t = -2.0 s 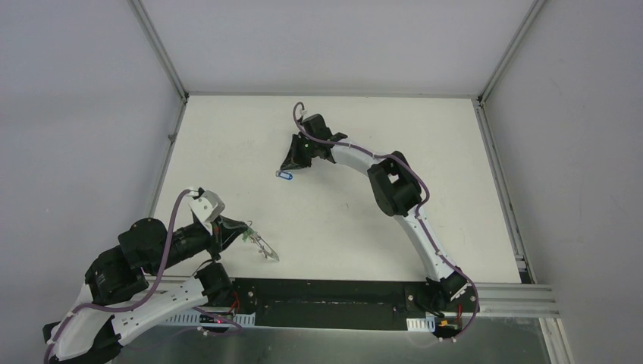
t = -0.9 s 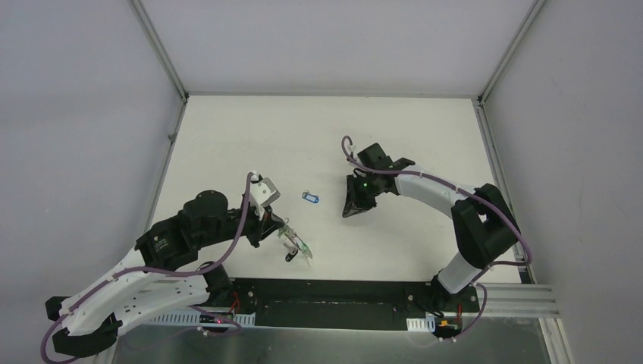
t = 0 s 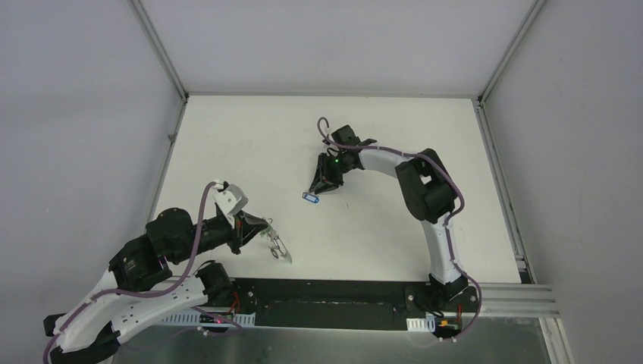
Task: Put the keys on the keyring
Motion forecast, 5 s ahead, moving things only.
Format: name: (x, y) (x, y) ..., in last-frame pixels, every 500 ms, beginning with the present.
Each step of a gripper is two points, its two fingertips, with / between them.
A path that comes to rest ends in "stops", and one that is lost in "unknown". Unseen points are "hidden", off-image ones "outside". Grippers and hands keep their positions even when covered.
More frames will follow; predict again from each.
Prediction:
robot's right gripper: (311, 190)/(315, 191) (305, 188)/(307, 189) (305, 190)/(306, 190) (306, 192)/(306, 192) (302, 194)/(303, 195) (301, 195)/(301, 195) (307, 199)/(309, 199) (302, 199)/(306, 201) (297, 196)/(301, 198) (298, 199)/(299, 200) (296, 203)/(297, 203)

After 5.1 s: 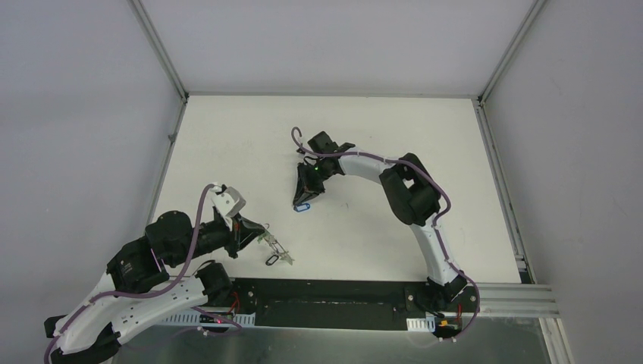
key with blue tag: (301, 207) (300, 207) (297, 210) (301, 200) (346, 191) (359, 203) (347, 221) (335, 232) (331, 228) (331, 227) (336, 226)
large metal keyring with tagged keys: (275, 246) (274, 247) (274, 247) (273, 246) (304, 238) (321, 238) (323, 241) stops
robot's left gripper: (264, 227)/(264, 227) (263, 228)/(263, 228) (263, 228)/(263, 228) (263, 225)/(263, 225) (295, 217)/(295, 217) (319, 219)/(319, 219) (325, 220)/(325, 220) stops
robot's right gripper: (294, 203)/(295, 203) (293, 205)/(296, 205) (292, 208)/(292, 208) (303, 197)/(303, 197) (352, 180)/(352, 180) (363, 193)/(363, 193) (345, 217)/(345, 217) (335, 226)/(335, 226) (331, 222)/(331, 222) (332, 219)/(332, 219) (336, 216)/(336, 216)

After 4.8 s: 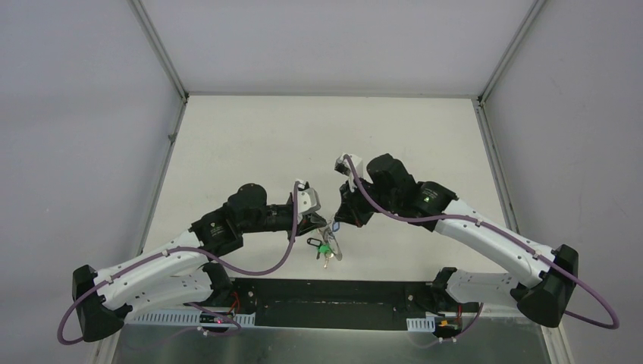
key with blue tag: (336, 225) (336, 226) (331, 230) (332, 229) (334, 228) (335, 227) (337, 227) (335, 233) (327, 236) (319, 235) (318, 236)
large metal keyring with tagged keys: (328, 242) (326, 244) (325, 244) (325, 244) (323, 244) (318, 243) (314, 242) stops
robot's left gripper: (326, 221)/(326, 221) (325, 222)/(325, 222) (325, 222)/(325, 222) (325, 222)/(325, 222) (324, 220)/(324, 220) (324, 220)/(324, 220) (314, 225)/(314, 225) (310, 220)/(310, 220) (310, 221)/(310, 221) stops
robot's right gripper: (335, 217)/(335, 217) (336, 220)/(336, 220) (331, 224)/(331, 224) (330, 221)/(330, 221) (331, 217)/(331, 217) (332, 218)/(332, 218) (338, 218)/(338, 218) (338, 225)/(338, 225) (326, 227)/(326, 227) (317, 226)/(317, 226) (318, 230)/(318, 230)

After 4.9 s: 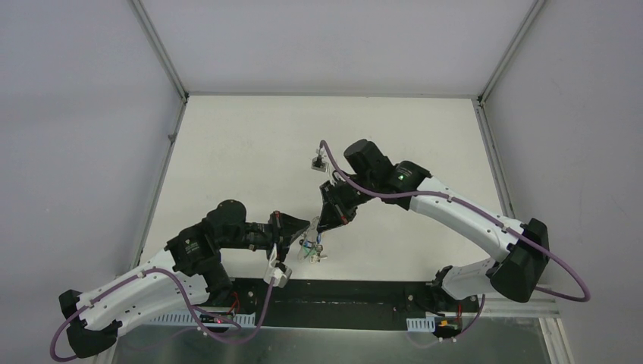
key with blue tag: (318, 236) (316, 235) (315, 235) (315, 236) (320, 234) (322, 230) (332, 222) (341, 219) (355, 224) (374, 224) hidden
large metal keyring with tagged keys: (312, 240) (311, 241) (311, 242) (310, 243) (311, 244) (313, 244) (315, 245) (326, 240) (328, 236) (319, 241) (316, 247)
robot's left gripper: (309, 225)/(309, 225) (309, 225)/(309, 225) (309, 226)/(309, 226) (308, 227)/(308, 227) (308, 229)/(308, 229) (309, 230)/(309, 230) (315, 229)/(315, 229) (323, 218)/(323, 218) (326, 213)/(326, 213) (316, 222)/(316, 222) (319, 234)/(319, 234)
robot's right gripper: (318, 229)/(318, 229) (316, 228)/(316, 228) (316, 227)/(316, 227) (316, 228)/(316, 228) (317, 229)/(317, 229) (322, 226)/(322, 226) (332, 216)/(332, 216) (343, 212)/(343, 212) (354, 219)/(354, 219) (350, 211)/(361, 206) (344, 217)/(349, 194)

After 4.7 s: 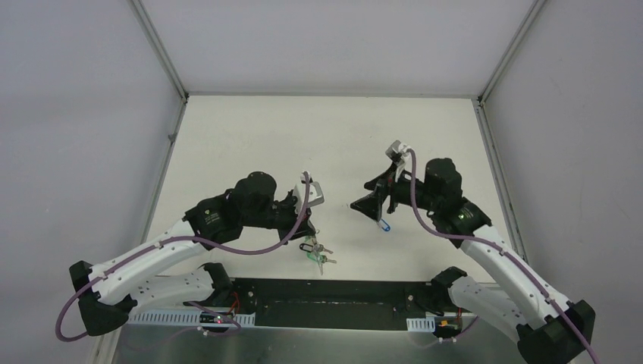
large metal keyring with tagged keys: (315, 245) (316, 249) (318, 252) (318, 253) (319, 251) (321, 244) (341, 217) (391, 167) (402, 175) (410, 186) (411, 187)
robot's left gripper: (316, 231)/(316, 231) (319, 237)/(319, 237) (320, 238)/(320, 238) (319, 238)/(319, 238) (307, 197)/(318, 230) (296, 203)/(307, 237) (289, 198)/(308, 223) (305, 216)/(330, 227) (345, 219)/(367, 228) (373, 209)/(385, 221) (381, 208)/(390, 217)
robot's right gripper: (350, 203)/(363, 187) (332, 233)/(331, 216) (320, 243)/(319, 235) (317, 239)/(317, 239) (321, 235)/(321, 235) (324, 236)/(324, 236) (339, 173)/(339, 173) (396, 143)/(396, 143) (424, 168)/(424, 168) (436, 178)/(436, 178) (438, 178)/(438, 178)

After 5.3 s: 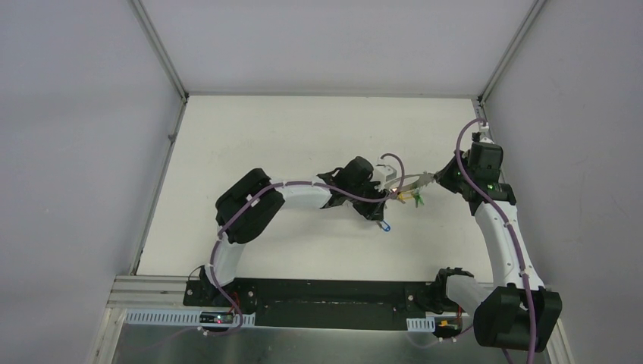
robot's left gripper: (376, 213)/(382, 220) (370, 216)/(378, 223) (374, 210)/(382, 217) (377, 216)/(383, 222) (377, 217)/(378, 218) (381, 216)/(382, 218) (366, 219)/(376, 221) (377, 218)/(387, 217) (367, 223)/(376, 221) (373, 223)/(380, 221) (377, 224)/(378, 223)

